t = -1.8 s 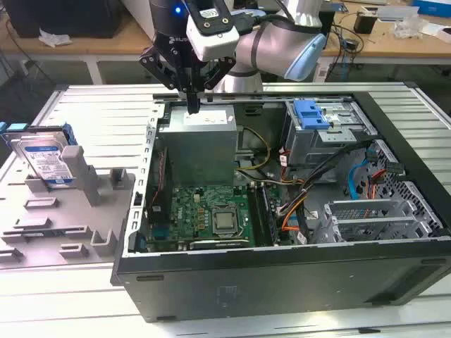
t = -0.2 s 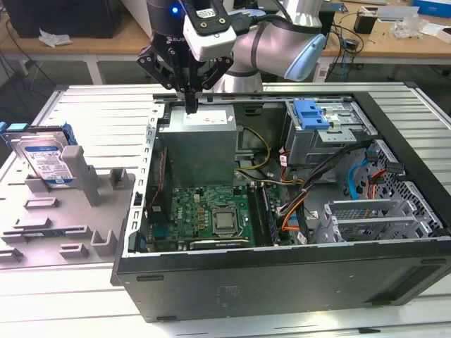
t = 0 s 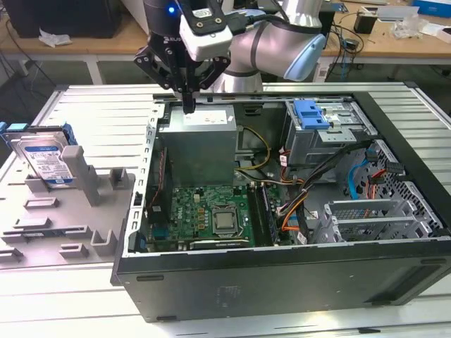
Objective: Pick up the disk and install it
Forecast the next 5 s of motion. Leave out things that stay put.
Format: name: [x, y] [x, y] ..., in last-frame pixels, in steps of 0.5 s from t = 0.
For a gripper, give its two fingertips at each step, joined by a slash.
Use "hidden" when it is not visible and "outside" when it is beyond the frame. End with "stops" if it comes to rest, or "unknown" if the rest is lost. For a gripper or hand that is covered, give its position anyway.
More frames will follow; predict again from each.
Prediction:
gripper: [190, 111]/[190, 111] [177, 111]/[177, 111] [167, 110]/[167, 110] [154, 110]/[153, 110] [144, 110]/[144, 110] [133, 110]/[133, 110] [121, 109]/[121, 109] [111, 108]/[111, 108] [102, 107]/[101, 107] [91, 107]/[91, 107] [80, 106]/[80, 106]

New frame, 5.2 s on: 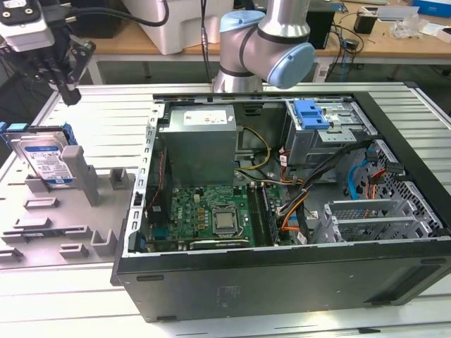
gripper: [74, 105]/[74, 105] [62, 104]/[61, 104] [52, 104]/[51, 104] [42, 104]/[42, 104] [25, 104]/[25, 104] [17, 103]/[16, 103] [8, 103]/[8, 103] stops

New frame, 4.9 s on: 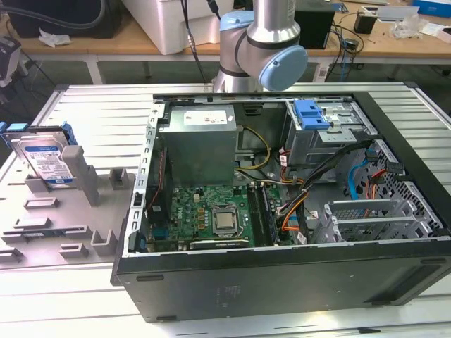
gripper: [8, 103]/[7, 103] [14, 103]/[1, 102] [17, 103]/outside [19, 102]/outside [19, 102]/outside [18, 102]/outside [18, 101]/outside [17, 101]/outside [17, 100]/outside [15, 100]/outside [14, 100]/outside

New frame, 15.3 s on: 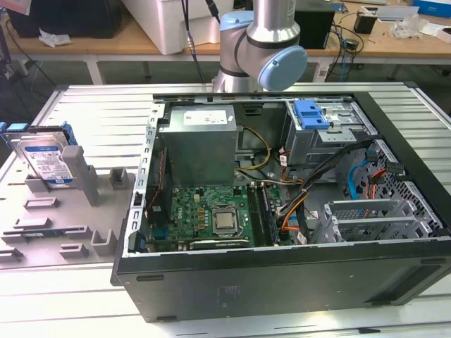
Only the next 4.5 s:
gripper: [7, 101]/outside [7, 102]/outside [9, 102]/outside [9, 104]/outside [10, 104]/outside stops

